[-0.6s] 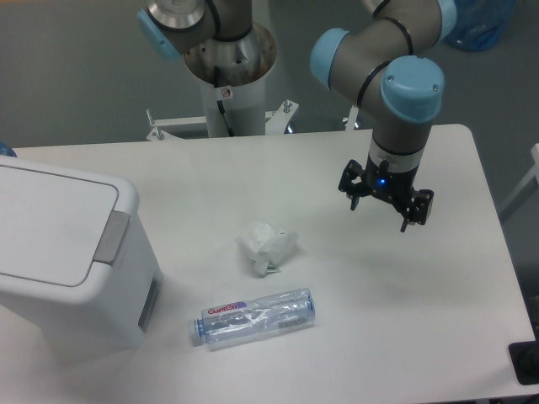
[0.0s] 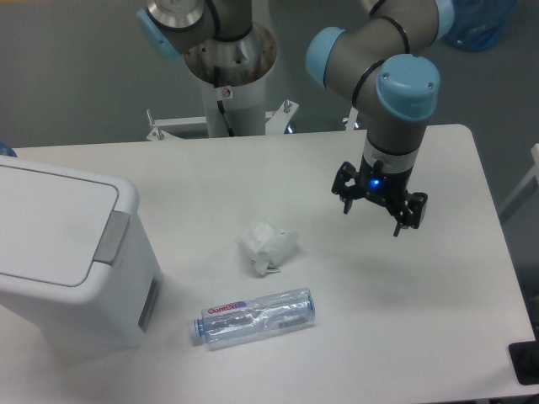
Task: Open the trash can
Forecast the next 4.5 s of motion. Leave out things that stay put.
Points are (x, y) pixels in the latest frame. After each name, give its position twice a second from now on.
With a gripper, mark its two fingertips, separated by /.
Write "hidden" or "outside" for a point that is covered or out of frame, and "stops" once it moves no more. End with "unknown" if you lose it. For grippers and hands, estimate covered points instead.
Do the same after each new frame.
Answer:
gripper: (396, 230)/(350, 209) (395, 241)/(342, 229) (376, 242)/(321, 234) (306, 248)/(244, 233) (235, 240)/(170, 221) (175, 244)/(110, 222) (178, 263)/(115, 242) (180, 264)/(118, 244) (179, 262)/(116, 243) (233, 265)/(168, 246)

